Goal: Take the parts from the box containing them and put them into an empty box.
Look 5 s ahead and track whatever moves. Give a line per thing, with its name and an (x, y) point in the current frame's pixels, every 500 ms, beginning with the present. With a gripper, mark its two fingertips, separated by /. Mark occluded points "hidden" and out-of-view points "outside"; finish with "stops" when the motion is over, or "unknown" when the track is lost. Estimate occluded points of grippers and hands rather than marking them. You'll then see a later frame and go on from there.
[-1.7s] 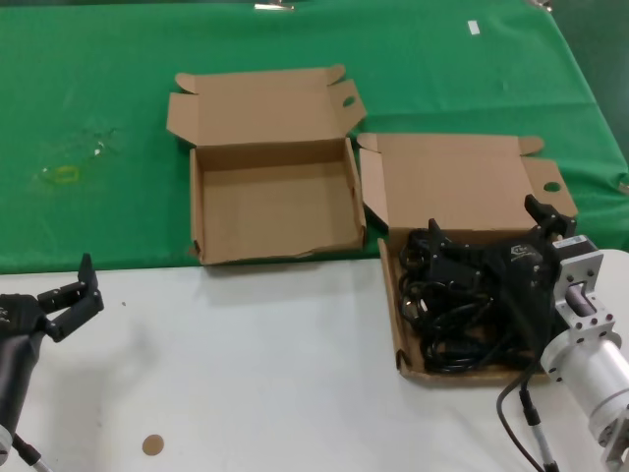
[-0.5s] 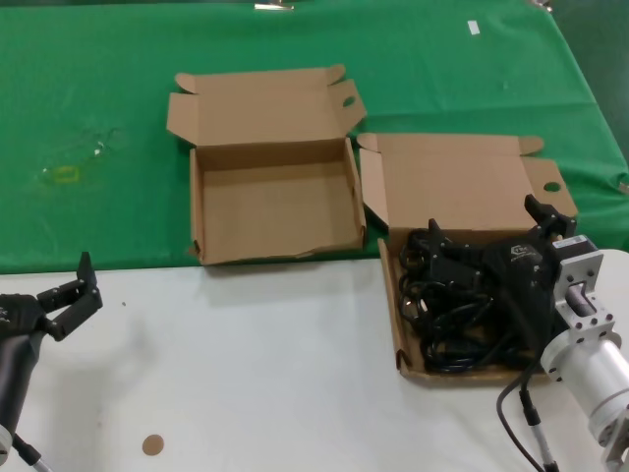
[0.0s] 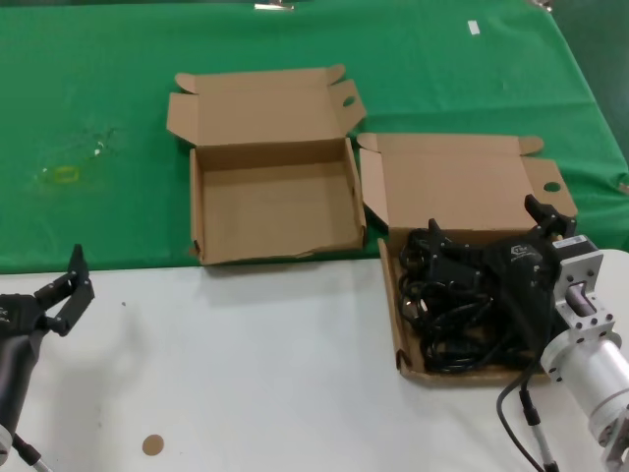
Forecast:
black bundled power cord: (476, 304) (476, 304) (476, 304) (476, 304) (476, 304) (476, 304) (476, 304) (476, 303) (474, 296) (463, 257) (388, 208)
robot's left gripper: outside/(81, 252) (11, 249)/(62, 246) (27, 245)/(48, 244) (34, 244)/(41, 244) stops
robot's right gripper: (436, 226)/(528, 203) (436, 224)/(528, 199) (440, 216)/(524, 161) (475, 281)/(502, 181) (511, 333)/(489, 232) (516, 344)/(484, 254) (512, 340)/(487, 272) (509, 332)/(494, 291) (502, 308)/(497, 293) (476, 246)/(474, 237) (412, 184)/(410, 175)

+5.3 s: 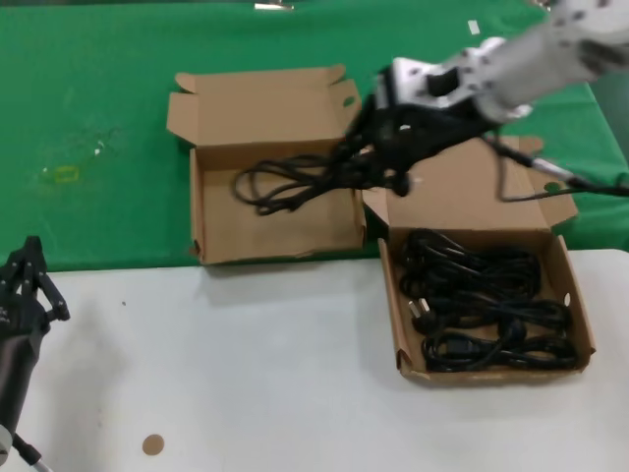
black bundled power cord: (323, 182) (259, 192) (265, 185) (267, 208) stops
robot's left gripper: (34, 244)/(41, 244) (34, 244)/(41, 244) (34, 244)/(41, 244) (34, 244)/(41, 244) (34, 244)/(42, 244) (28, 245)/(48, 244) (8, 250)/(65, 246) outside/(80, 251) outside/(88, 256) stops
robot's right gripper: (328, 172)/(327, 163) (262, 183)/(261, 175) (270, 176)/(269, 168) (277, 174)/(275, 159) (282, 182)/(277, 143) (262, 206)/(269, 135) (262, 216)/(296, 138) (294, 217)/(353, 151) (356, 218)/(434, 172) (432, 224)/(524, 198) (439, 224)/(531, 200)

